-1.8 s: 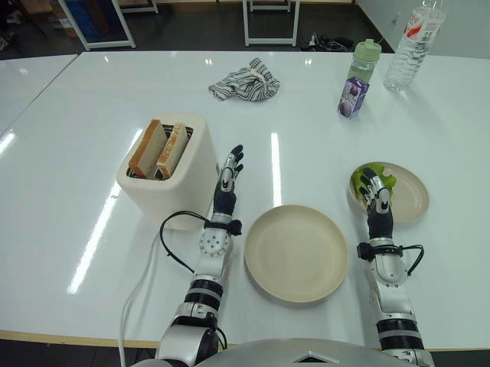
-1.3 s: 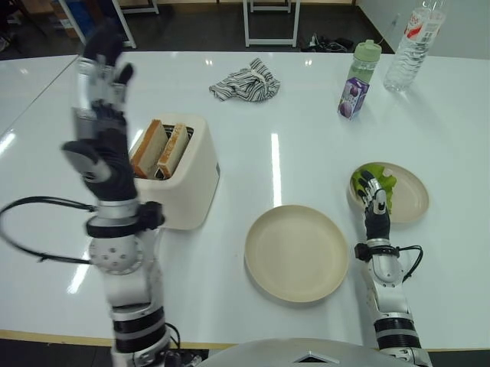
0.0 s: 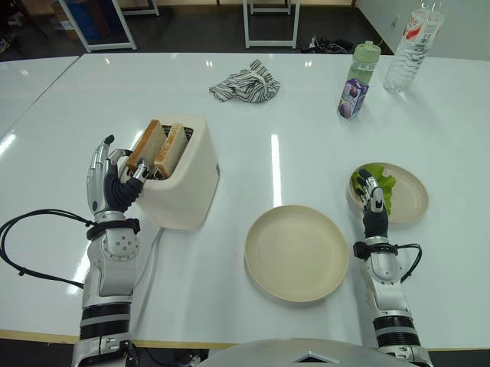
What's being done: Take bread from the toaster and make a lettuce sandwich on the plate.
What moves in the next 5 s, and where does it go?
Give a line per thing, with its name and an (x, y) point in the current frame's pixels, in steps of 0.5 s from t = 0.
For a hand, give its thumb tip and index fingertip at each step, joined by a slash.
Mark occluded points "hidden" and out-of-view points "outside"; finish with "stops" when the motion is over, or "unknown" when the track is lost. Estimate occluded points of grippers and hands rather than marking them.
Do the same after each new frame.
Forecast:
white bread slice: (152, 155) (143, 134) (170, 93) (239, 175) (309, 257) (305, 256) stops
green lettuce leaf: (374, 188) (374, 188) (374, 188) (374, 188) (374, 188) (374, 188) (374, 188) (374, 188) (375, 186) (385, 183) (366, 194)
left robot hand: (143, 161)/(131, 152) (129, 143)/(117, 132) (140, 122)/(126, 109) (217, 179)/(207, 168) (293, 236)/(289, 227) (277, 222)/(278, 201) (243, 196)/(257, 170) (238, 180)/(255, 165) (246, 176)/(259, 167) (247, 177)/(260, 168) (245, 182)/(260, 171)
right robot hand: (376, 190)/(361, 170) (378, 191)/(364, 171) (377, 193)/(362, 172) (377, 189)/(364, 173) (378, 186)/(367, 174) (378, 186)/(367, 175) (381, 179)/(396, 145) (377, 186)/(404, 151) (375, 197)/(394, 172) (385, 199)/(394, 175) (370, 209)/(366, 183)

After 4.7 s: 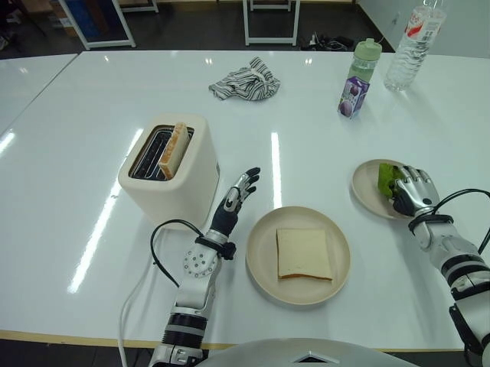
green lettuce leaf: (391, 183) (349, 201) (318, 224) (312, 241) (309, 239) (310, 239) (309, 238) (308, 238) (309, 238) (310, 238) (309, 245)
left robot hand: (247, 177)/(260, 169) (245, 186)/(260, 172) (243, 190)/(261, 173) (244, 191)/(261, 173) (246, 191)/(263, 174) (245, 192)/(263, 175) (245, 192)/(263, 176) stops
right robot hand: (391, 198)/(395, 174) (356, 217)/(347, 188) (329, 240)/(312, 207) (321, 256)/(305, 221) (318, 255)/(310, 214) (323, 248)/(318, 203) (313, 264)/(305, 221) (309, 259)/(299, 220) (311, 255)/(297, 216) (314, 250)/(295, 212) (314, 258)/(293, 220)

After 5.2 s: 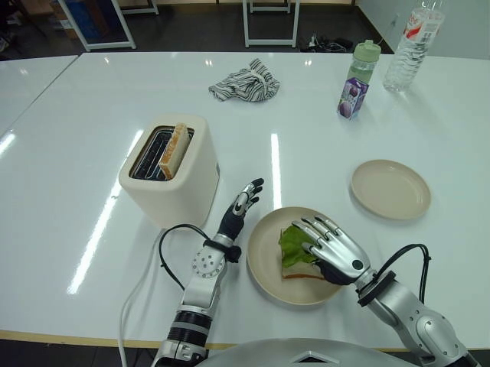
white bread slice: (177, 159) (177, 159) (177, 159) (177, 159) (177, 159) (177, 149) (179, 123) (180, 98) (247, 148) (308, 221) (308, 227)
left robot hand: (247, 194)/(263, 180) (246, 195)/(263, 180) (246, 195)/(263, 180) (235, 186)/(241, 153) (206, 171)/(187, 120) (183, 158)/(150, 127) (171, 136)/(145, 111) (160, 114)/(141, 95) (223, 148)/(211, 134) (291, 201)/(286, 191) (292, 206)/(288, 197)
right robot hand: (314, 261)/(292, 223) (316, 265)/(294, 223) (345, 256)/(324, 197) (400, 222)/(370, 169) (446, 183)/(406, 159) (427, 188)/(394, 170) (421, 191)/(392, 172) (416, 194)/(390, 175) (408, 197)/(389, 176) (401, 199)/(388, 178) (398, 201)/(386, 181)

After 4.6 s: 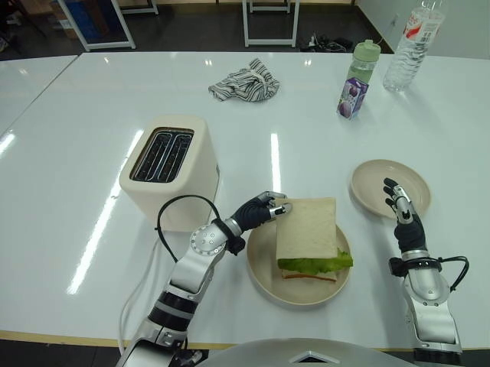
white bread slice: (308, 255) (308, 255) (308, 255) (308, 255) (309, 255) (304, 257) (300, 257) stops
white bread slice: (306, 228) (308, 227) (309, 233) (309, 240) (310, 241) (308, 243) (303, 243) (297, 243) (292, 247) stops
green lettuce leaf: (311, 252) (311, 252) (311, 252) (311, 252) (311, 253) (305, 256) (300, 255) (295, 255) stops
left robot hand: (291, 206)/(287, 197) (292, 206)/(288, 197) (294, 212)/(290, 203) (296, 218)/(293, 210) (298, 219)/(295, 210) (297, 222)/(294, 213) (290, 224)/(287, 214) (283, 226)/(279, 215) (277, 234)/(273, 223) (272, 219)/(260, 194) (269, 195)/(248, 153)
right robot hand: (400, 200)/(387, 179) (397, 201)/(385, 181) (393, 204)/(383, 184) (382, 211)/(375, 186) (328, 248)/(328, 191) (302, 300)/(298, 243) (296, 311)/(292, 252) (293, 315)/(287, 254) (289, 318)/(282, 259) (287, 316)/(281, 259) (286, 311)/(283, 255)

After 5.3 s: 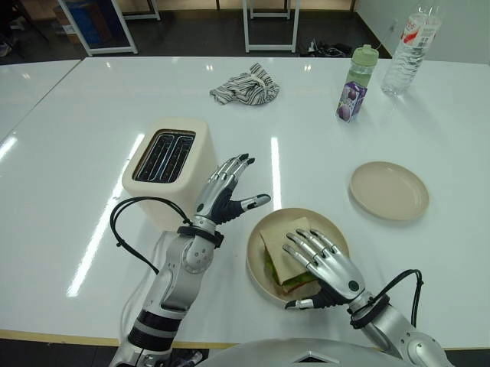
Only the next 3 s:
white bread slice: (299, 261) (299, 261) (299, 261) (298, 255) (301, 217) (301, 189) (301, 188)
white bread slice: (292, 249) (294, 248) (294, 248) (293, 243) (299, 206) (296, 179) (296, 177)
green lettuce leaf: (296, 258) (296, 258) (296, 258) (296, 252) (301, 214) (299, 186) (299, 185)
large beige plate: (298, 256) (298, 256) (298, 256) (298, 250) (302, 213) (299, 185) (299, 183)
left robot hand: (270, 198)/(254, 159) (260, 193)/(260, 188) (218, 275)/(224, 270) (240, 286)/(245, 279) (257, 246)/(259, 239) (268, 220)/(270, 210) (275, 190)/(276, 163)
right robot hand: (286, 307)/(283, 247) (324, 245)/(333, 223) (371, 301)/(368, 293) (334, 317)/(331, 307) (313, 274)/(311, 265) (317, 230)/(317, 214) (334, 213)/(337, 166)

